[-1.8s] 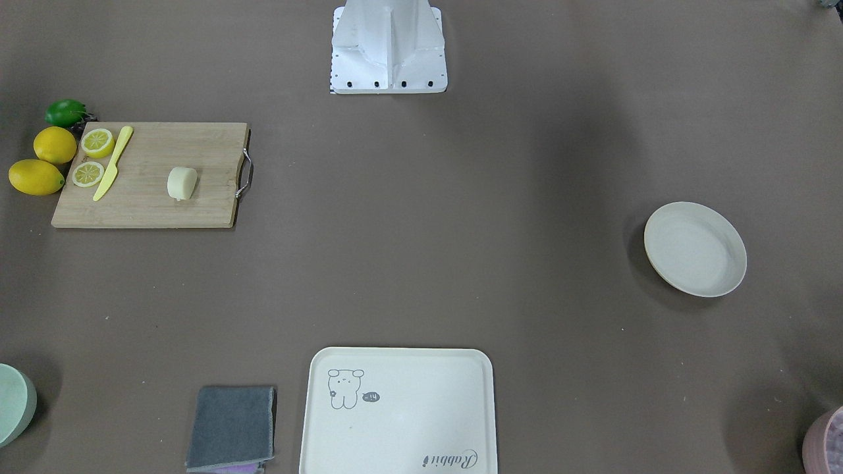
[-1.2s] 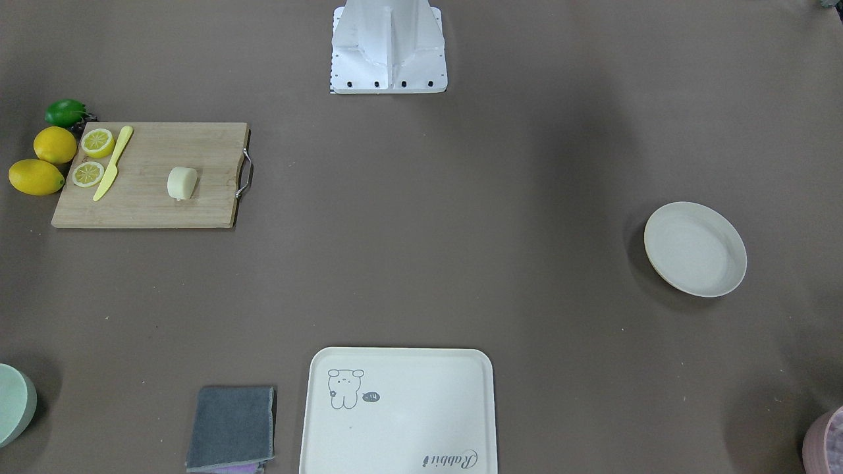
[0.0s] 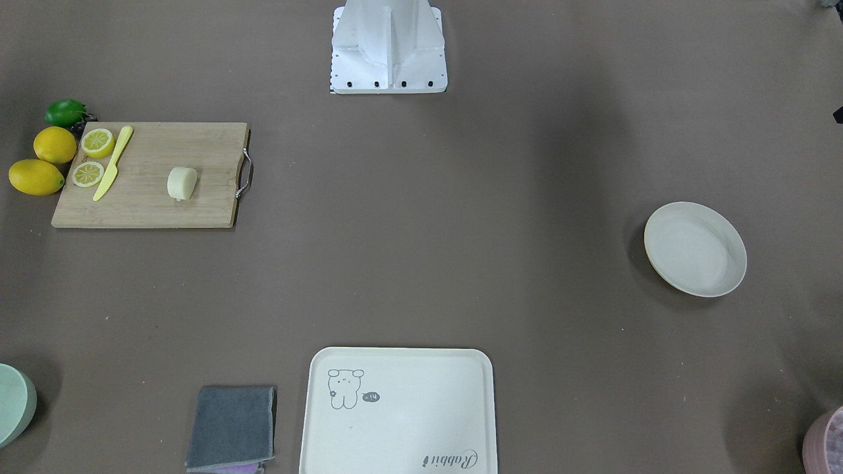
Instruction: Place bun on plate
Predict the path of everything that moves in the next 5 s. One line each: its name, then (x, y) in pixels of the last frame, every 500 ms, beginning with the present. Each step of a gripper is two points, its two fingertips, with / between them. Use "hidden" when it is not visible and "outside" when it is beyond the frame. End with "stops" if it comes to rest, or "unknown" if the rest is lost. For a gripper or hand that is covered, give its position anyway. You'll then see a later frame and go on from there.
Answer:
robot's left gripper: outside/(838, 121) outside outside outside/(842, 119) (839, 181)/(798, 166) (783, 216)/(749, 202) (789, 243)/(745, 229) (778, 254)/(736, 242) (763, 255)/(728, 245) (753, 254)/(723, 245) (739, 250)/(733, 249)

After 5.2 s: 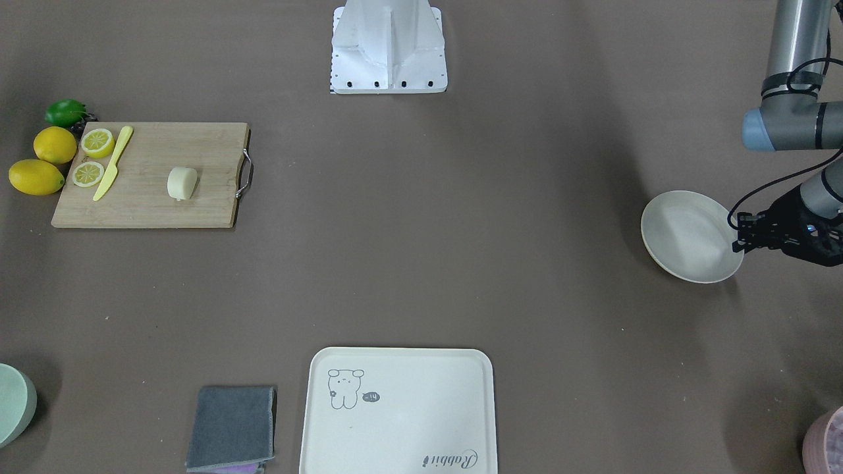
round cream plate: (692, 237) (590, 226) (493, 216) (432, 213) (395, 213) (387, 217) stops
small white bun: (182, 183) (182, 183) (182, 183) (182, 183) (182, 183) (182, 183) (181, 184) (195, 188) (259, 219) (342, 225) (381, 219)
robot's left gripper: (737, 250)/(733, 249) (681, 236)/(678, 236) (535, 220)/(534, 220) (460, 215)/(458, 214) (443, 217)/(441, 216) (437, 219)/(435, 218) (443, 226)/(428, 223) (458, 225)/(417, 219) (511, 224)/(470, 218) (638, 202)/(595, 193) (681, 197)/(637, 187)
robot's right gripper: outside outside (121, 172)/(69, 177) (185, 183)/(138, 185) (205, 186)/(160, 186) (204, 187)/(163, 187) (199, 186)/(172, 186) (201, 187)/(186, 187) (263, 220)/(248, 222) (363, 233)/(347, 236) (393, 223)/(376, 226)

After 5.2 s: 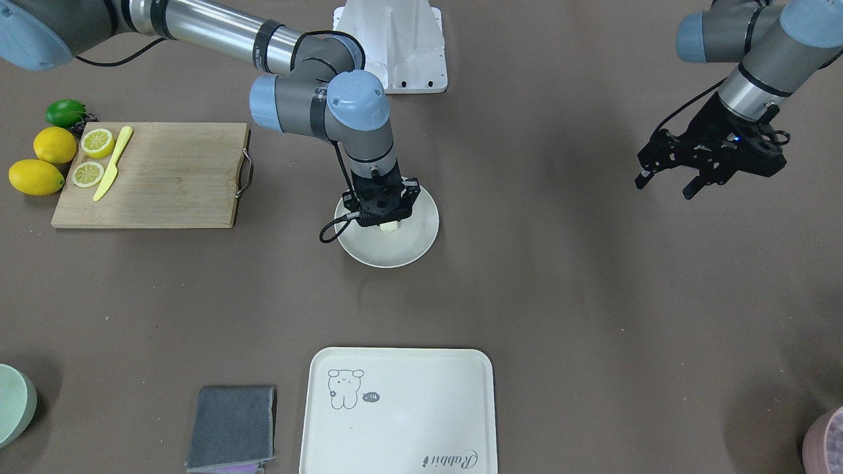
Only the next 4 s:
robot's left gripper: (683, 197)/(639, 187) (683, 196)/(639, 186) (692, 195)/(648, 186) (757, 192)/(712, 178) (803, 164)/(762, 155) (817, 158)/(776, 153) (821, 153)/(783, 148) (829, 152)/(791, 146) (823, 149)/(787, 142)
robot's right gripper: (397, 220)/(380, 223) (409, 216)/(372, 224) (390, 212)/(343, 220) (233, 221)/(181, 235) (46, 234)/outside outside outside stops

